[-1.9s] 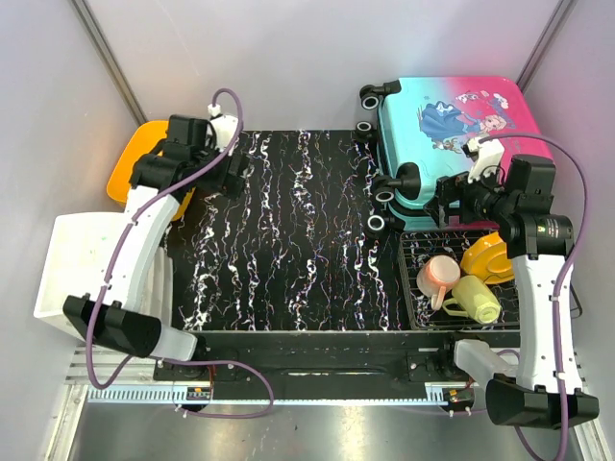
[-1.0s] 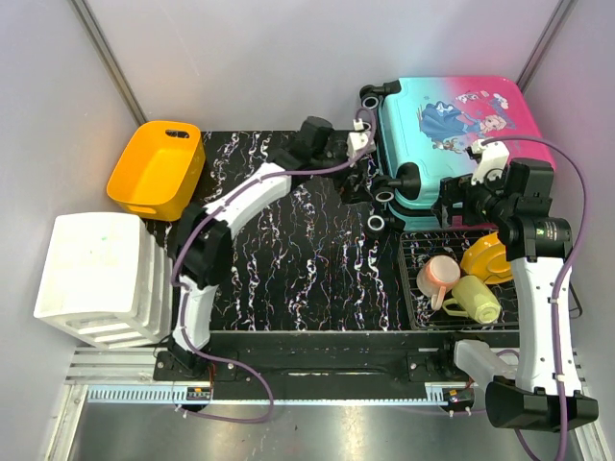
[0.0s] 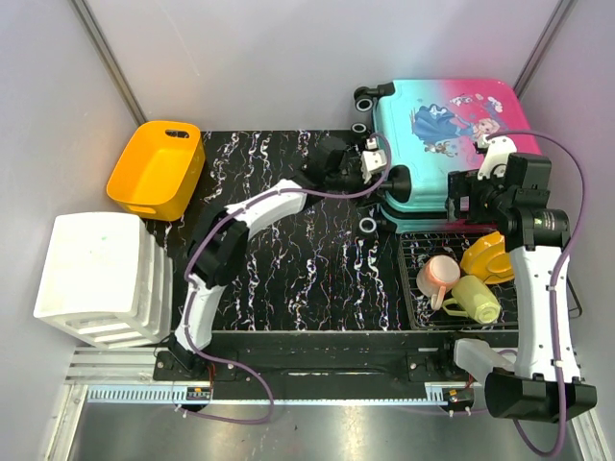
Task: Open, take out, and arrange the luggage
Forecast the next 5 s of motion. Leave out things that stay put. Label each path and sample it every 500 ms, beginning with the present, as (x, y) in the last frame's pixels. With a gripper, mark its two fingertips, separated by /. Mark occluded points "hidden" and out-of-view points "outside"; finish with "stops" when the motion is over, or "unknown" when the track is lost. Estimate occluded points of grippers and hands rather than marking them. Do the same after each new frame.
pink and teal suitcase: (450, 157) (397, 156) (336, 155) (329, 156) (324, 157) (319, 164) (309, 181) (309, 181) (309, 181) (320, 181) (301, 180)
robot's left gripper: (380, 183)/(384, 197) (321, 183)/(328, 197) (253, 190)/(263, 204) (217, 162)/(239, 179) (226, 148)/(248, 144) (247, 150)/(266, 144) (261, 120)/(277, 121) (223, 152)/(248, 163) (239, 213)/(259, 216) (248, 202)/(263, 197) (233, 145)/(251, 139)
robot's right gripper: (449, 204)/(487, 199) (465, 180)/(504, 178) (453, 169)/(488, 167) (424, 156)/(449, 159) (389, 139)/(407, 147) (371, 170)/(389, 172) (355, 233)/(372, 220) (400, 136)/(424, 130) (385, 117)/(403, 120) (382, 140)/(399, 140) (368, 202)/(385, 201)

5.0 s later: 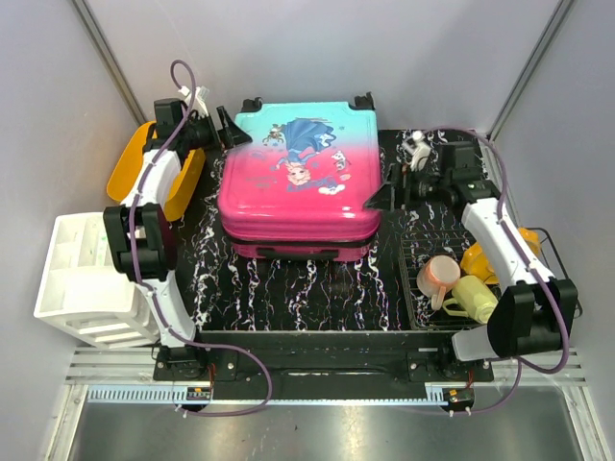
pink and teal suitcase: (300, 180) (298, 181) (295, 182) (299, 188) (297, 187) (287, 183) stops
robot's left gripper: (233, 143)/(251, 138) (223, 150)/(245, 150) (231, 158)/(247, 155) (258, 127)/(276, 130) (225, 125)/(248, 124) (202, 167)/(231, 169) (207, 199)/(232, 193) (208, 204)/(231, 194) (209, 207)/(231, 196) stops
robot's right gripper: (366, 205)/(382, 204) (366, 203)/(381, 203) (358, 202)/(371, 202) (336, 246)/(347, 239) (328, 247)/(341, 239) (320, 220)/(339, 205) (374, 214)/(393, 203) (371, 225)/(384, 214) (364, 215)/(372, 208) (369, 209)/(369, 209) (379, 202)/(379, 202)

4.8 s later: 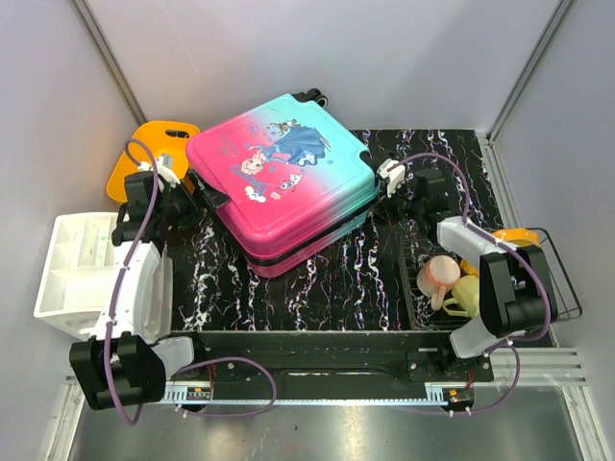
robot's left gripper: (209, 211)/(229, 198) (210, 210)/(226, 198) (211, 209)/(225, 198) (212, 209)/(224, 198) (212, 209)/(225, 198) (210, 212)/(225, 198) (210, 213)/(226, 198) (211, 212)/(226, 198) (208, 214)/(224, 199) (195, 227)/(210, 212) (197, 250)/(210, 236)
robot's right gripper: (374, 207)/(374, 207) (382, 196)/(382, 196) (376, 202)/(376, 202) (368, 216)/(368, 216) (358, 224)/(361, 223) (362, 223)/(372, 218) (360, 226)/(375, 220) (359, 217)/(366, 213) (361, 217)/(361, 217) stops

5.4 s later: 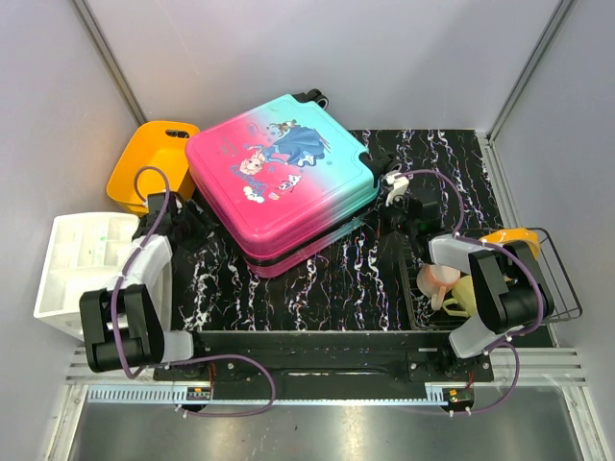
pink and teal suitcase: (285, 182) (285, 182) (287, 179) (290, 176) (297, 172) (303, 170) (305, 169) (295, 173) (280, 182) (281, 190) (284, 189)
robot's left gripper: (208, 240)/(220, 226) (222, 232)/(223, 231) (221, 229)/(223, 227) (222, 222)/(225, 221) (225, 213)/(228, 212) (211, 198)/(233, 190) (206, 155)/(227, 147) (222, 141)/(239, 134) (233, 115)/(252, 114) (195, 151)/(218, 142) (199, 207)/(221, 192)
robot's right gripper: (364, 217)/(364, 217) (367, 213)/(367, 213) (381, 202)/(381, 202) (377, 189)/(377, 189) (369, 176)/(369, 176) (371, 168)/(371, 168) (372, 169)/(384, 164) (362, 188)/(374, 178) (324, 234)/(332, 219) (341, 222)/(352, 205) (347, 233)/(358, 216)

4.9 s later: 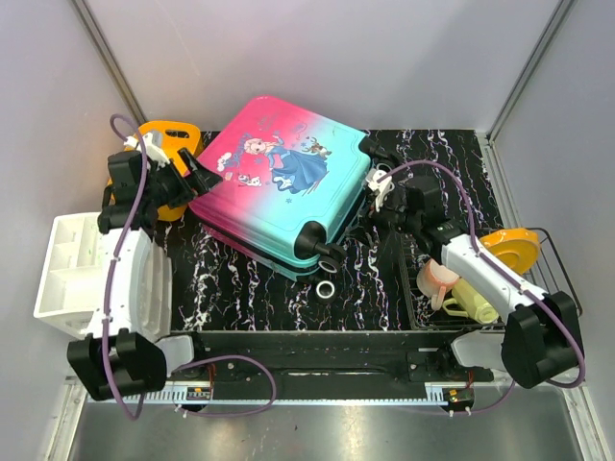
pink and teal suitcase: (283, 190) (285, 187) (285, 170) stops
robot's left gripper: (198, 190)/(221, 178) (203, 200)/(221, 181) (200, 163)/(217, 146) (201, 161)/(219, 145) (205, 180)/(222, 164) (227, 164)/(247, 179) (307, 219)/(311, 242) (297, 221)/(300, 235) (285, 214)/(287, 223) (285, 212)/(285, 217) (285, 214)/(285, 219)
robot's right gripper: (347, 233)/(357, 217) (349, 239)/(360, 223) (346, 236)/(357, 225) (321, 232)/(333, 222) (319, 226)/(322, 223) (328, 223)/(328, 223) (334, 219)/(334, 219) (366, 196)/(366, 196) (380, 185)/(380, 185) (384, 174)/(384, 174) (378, 163)/(378, 163)

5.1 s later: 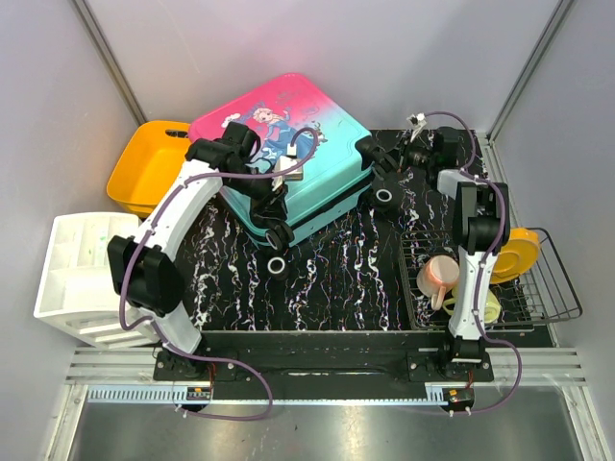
pink and teal suitcase: (285, 167) (285, 167) (285, 167) (285, 167) (287, 167) (293, 167) (305, 170) (306, 170) (301, 169) (291, 169) (291, 169)
robot's left gripper: (285, 214)/(286, 218) (286, 214)/(287, 219) (261, 188)/(270, 206) (208, 182)/(233, 182) (206, 182)/(229, 176) (220, 162)/(237, 158) (233, 137)/(255, 139) (230, 169)/(250, 169) (228, 157)/(246, 156) (219, 128)/(243, 134) (219, 129)/(245, 146)
robot's right gripper: (375, 160)/(375, 160) (361, 150)/(362, 149) (399, 127)/(418, 123) (374, 155)/(393, 147) (372, 174)/(382, 167) (372, 194)/(384, 187) (372, 208)/(387, 196) (384, 201)/(393, 189) (357, 226)/(363, 211) (320, 246)/(325, 230) (356, 227)/(370, 215)

